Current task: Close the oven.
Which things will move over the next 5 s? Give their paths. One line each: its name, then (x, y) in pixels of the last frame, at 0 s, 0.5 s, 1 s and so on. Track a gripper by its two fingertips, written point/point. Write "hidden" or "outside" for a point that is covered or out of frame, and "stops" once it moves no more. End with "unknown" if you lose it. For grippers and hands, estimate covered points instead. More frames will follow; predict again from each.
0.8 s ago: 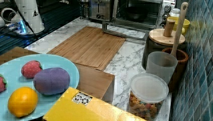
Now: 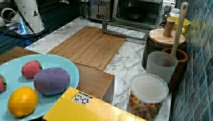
toaster oven glass door: (127, 29) (127, 29) (127, 29) (127, 29) (127, 29) (127, 29) (127, 29) (127, 29) (127, 29) (128, 26) (129, 23)
black robot gripper: outside outside outside outside outside (107, 24)/(123, 29) (108, 24)/(122, 30) (108, 25)/(122, 30) (107, 24)/(121, 30) (110, 21)/(122, 27) (115, 16)/(123, 22)

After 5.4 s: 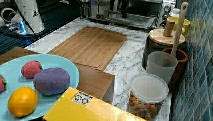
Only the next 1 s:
toaster oven glass door: (129, 19) (133, 16) (136, 12)

